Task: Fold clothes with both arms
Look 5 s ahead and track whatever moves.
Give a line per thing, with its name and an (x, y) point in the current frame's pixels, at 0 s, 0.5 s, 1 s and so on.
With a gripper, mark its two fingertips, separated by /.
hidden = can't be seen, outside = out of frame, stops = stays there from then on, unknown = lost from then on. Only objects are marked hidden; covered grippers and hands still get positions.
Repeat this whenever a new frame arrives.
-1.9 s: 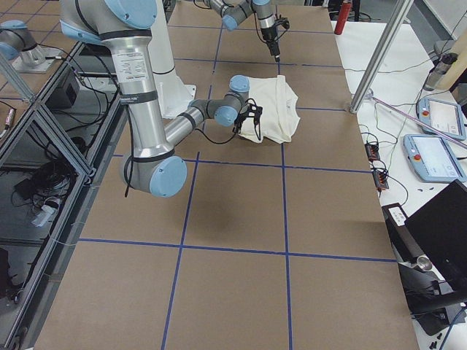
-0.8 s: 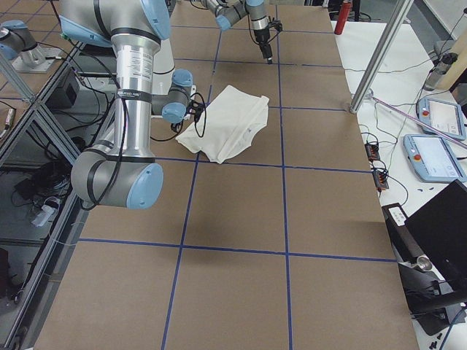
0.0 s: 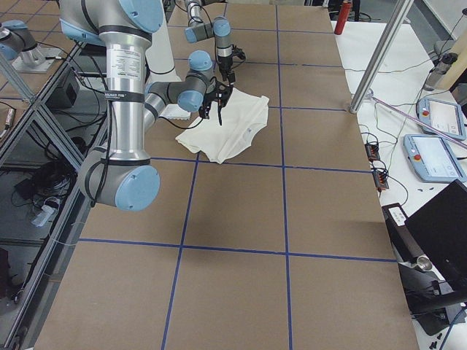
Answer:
cream-white garment: (226, 125) (226, 125) (226, 125) (226, 125) (238, 119) (250, 113) (261, 108) (265, 108) (269, 107) stops
robot's left gripper: (225, 82)/(231, 88) (225, 83)/(230, 89) (227, 86)/(230, 90) (229, 88)/(229, 88) (250, 80)/(250, 80) (276, 81)/(277, 81) (300, 87)/(300, 87) (309, 87)/(309, 87) (310, 85)/(312, 87) (306, 76)/(311, 82) (285, 62)/(288, 67)
robot's right gripper: (216, 102)/(208, 118) (219, 101)/(212, 116) (220, 101)/(212, 116) (220, 101)/(212, 117) (221, 102)/(213, 118) (223, 102)/(215, 118) (226, 102)/(217, 117) (227, 103)/(218, 119) (229, 105)/(220, 120) (237, 104)/(229, 118) (240, 102)/(237, 115)

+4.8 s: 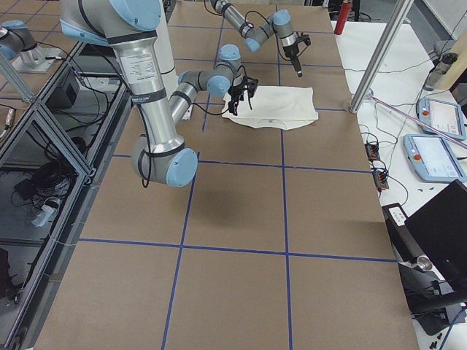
robot's left gripper: (295, 69)/(297, 75) (269, 50)/(271, 55) (262, 48)/(263, 53) (260, 51)/(261, 56) (260, 51)/(260, 56) stops
robot's right gripper: (242, 102)/(236, 115) (231, 103)/(232, 115) (229, 104)/(231, 114) (230, 109)/(232, 119) (229, 113)/(232, 122) (232, 117)/(234, 126) (240, 126)/(242, 135) (249, 113)/(252, 122) (259, 114)/(262, 123) stops

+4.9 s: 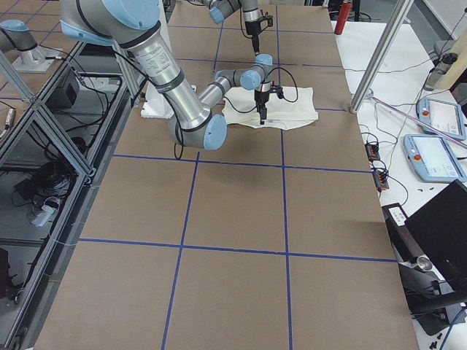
robot's left gripper: (258, 54)/(258, 59) (258, 55)/(258, 60) (258, 55)/(258, 60) (254, 59)/(255, 64) (236, 74)/(241, 78) (227, 78)/(234, 84) (227, 83)/(233, 88) (229, 85)/(233, 89) (230, 87)/(231, 88) stops
robot's right gripper: (258, 116)/(262, 125) (263, 118)/(266, 127) (270, 129)/(274, 138) (273, 109)/(277, 119) (255, 98)/(258, 110) (244, 95)/(245, 108) (243, 95)/(244, 108) (243, 95)/(244, 107) (243, 96)/(244, 108) (240, 95)/(239, 108) (234, 100)/(228, 112)

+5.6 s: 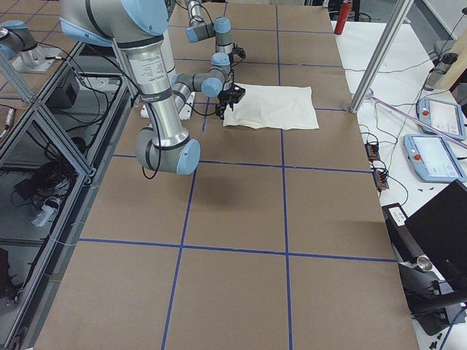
robot's left gripper: (229, 86)/(230, 86) (229, 86)/(229, 86) (229, 86)/(229, 86) (229, 86)/(229, 86) (229, 86)/(229, 87) (229, 86)/(229, 87) (229, 87)/(229, 87) (229, 87)/(229, 87) (229, 87)/(229, 87) (229, 87)/(229, 87) (220, 81)/(220, 81)
robot's right gripper: (231, 109)/(222, 119) (232, 111)/(222, 121) (232, 113)/(222, 122) (233, 111)/(224, 121) (234, 112)/(224, 121) (233, 113)/(224, 122) (233, 114)/(224, 123) (231, 115)/(225, 121) (231, 115)/(229, 117) (231, 111)/(231, 112) (221, 105)/(221, 105)

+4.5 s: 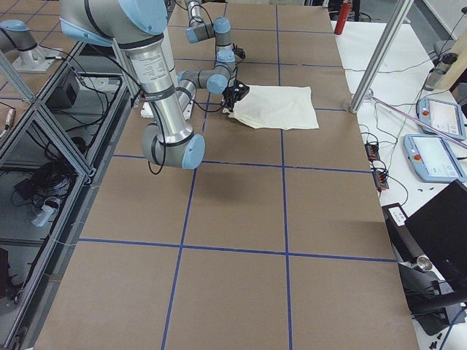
cream-white garment: (272, 106) (261, 105) (254, 104) (255, 104) (257, 104) (262, 105) stops
robot's left gripper: (229, 86)/(229, 87) (218, 80)/(218, 81) (201, 73)/(201, 73) (216, 68)/(217, 68) (245, 66)/(246, 66) (269, 74)/(270, 74) (278, 74)/(281, 77) (281, 67)/(286, 72) (267, 75)/(271, 77) (264, 83)/(267, 83) (261, 85)/(264, 83)
robot's right gripper: (231, 111)/(231, 111) (220, 104)/(219, 105) (209, 99)/(208, 100) (229, 98)/(228, 98) (256, 95)/(256, 95) (276, 102)/(276, 103) (287, 105)/(285, 109) (299, 96)/(292, 109) (304, 94)/(299, 108) (307, 95)/(302, 109) (308, 96)/(302, 110)

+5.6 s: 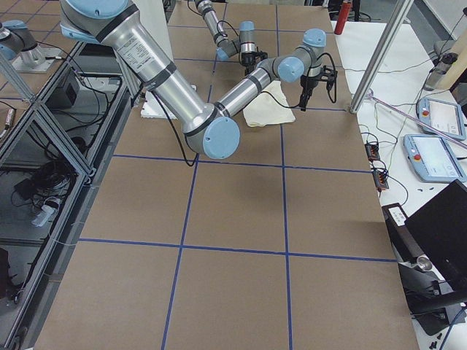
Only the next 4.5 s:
robot's left gripper: (249, 89)/(251, 87) (236, 87)/(237, 84) (234, 80)/(235, 77) (260, 58)/(260, 57) (291, 18)/(288, 24) outside/(288, 6) outside outside outside outside
robot's right gripper: (308, 97)/(303, 111) (309, 97)/(304, 111) (310, 98)/(305, 113) (308, 114)/(306, 130) (306, 151)/(309, 168) (290, 195)/(296, 216) (262, 221)/(266, 247) (251, 229)/(253, 256) (245, 234)/(245, 262) (241, 231)/(239, 259)

